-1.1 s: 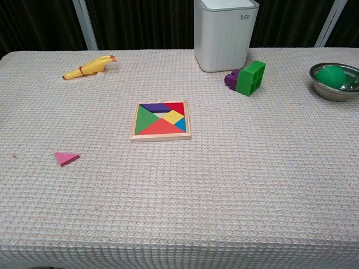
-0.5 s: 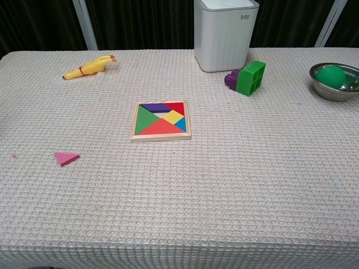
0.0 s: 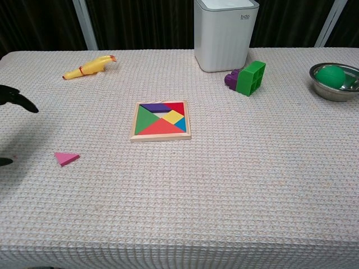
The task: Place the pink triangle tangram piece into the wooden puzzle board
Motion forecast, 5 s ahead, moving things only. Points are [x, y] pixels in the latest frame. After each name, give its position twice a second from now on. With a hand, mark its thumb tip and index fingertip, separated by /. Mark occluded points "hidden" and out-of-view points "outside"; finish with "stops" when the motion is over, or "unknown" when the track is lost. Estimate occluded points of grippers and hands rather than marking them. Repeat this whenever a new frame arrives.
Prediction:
pink triangle tangram piece: [66, 158] [66, 158] [66, 158] [66, 158] [66, 157] [79, 147] [104, 127] [135, 115] [151, 114] [160, 113] [162, 112]
black-fingered robot hand: [12, 161]/[38, 112] [52, 167]/[73, 126] [61, 169]/[75, 139] [63, 167]/[74, 145] [65, 167]/[72, 150] [79, 156]/[84, 142] [105, 136]/[109, 122] [136, 123]/[138, 110] [152, 121]/[154, 109] [163, 119]/[163, 109] [165, 118]/[164, 107]

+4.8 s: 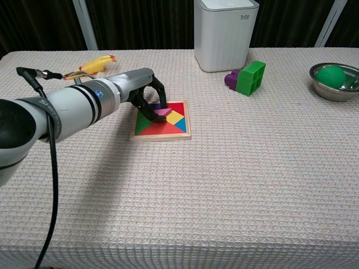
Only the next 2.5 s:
black-fingered robot hand: [165, 118]/[164, 108] [164, 117]/[163, 106] [165, 116]/[166, 106] [160, 108]/[164, 96] [140, 95]/[145, 79] outside

